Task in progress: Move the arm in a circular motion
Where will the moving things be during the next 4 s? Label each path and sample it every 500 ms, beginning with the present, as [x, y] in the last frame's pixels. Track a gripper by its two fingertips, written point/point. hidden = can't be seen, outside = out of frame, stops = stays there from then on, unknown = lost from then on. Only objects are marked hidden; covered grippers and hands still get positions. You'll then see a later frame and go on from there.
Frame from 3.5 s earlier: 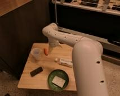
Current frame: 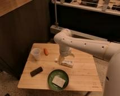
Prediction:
robot's right gripper: [72, 57]/[60, 64] [73, 57]/[61, 64] [82, 51]/[71, 55] [94, 53]/[83, 55] [103, 64]/[90, 63] [101, 80]/[86, 73] [90, 82]/[76, 73] [85, 76]/[72, 69] [77, 69]/[64, 65]

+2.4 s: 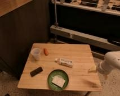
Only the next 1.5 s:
robot's right gripper: [103, 78]/[88, 72] [91, 83]/[78, 74] [87, 76]/[73, 70] [78, 70]/[65, 65]

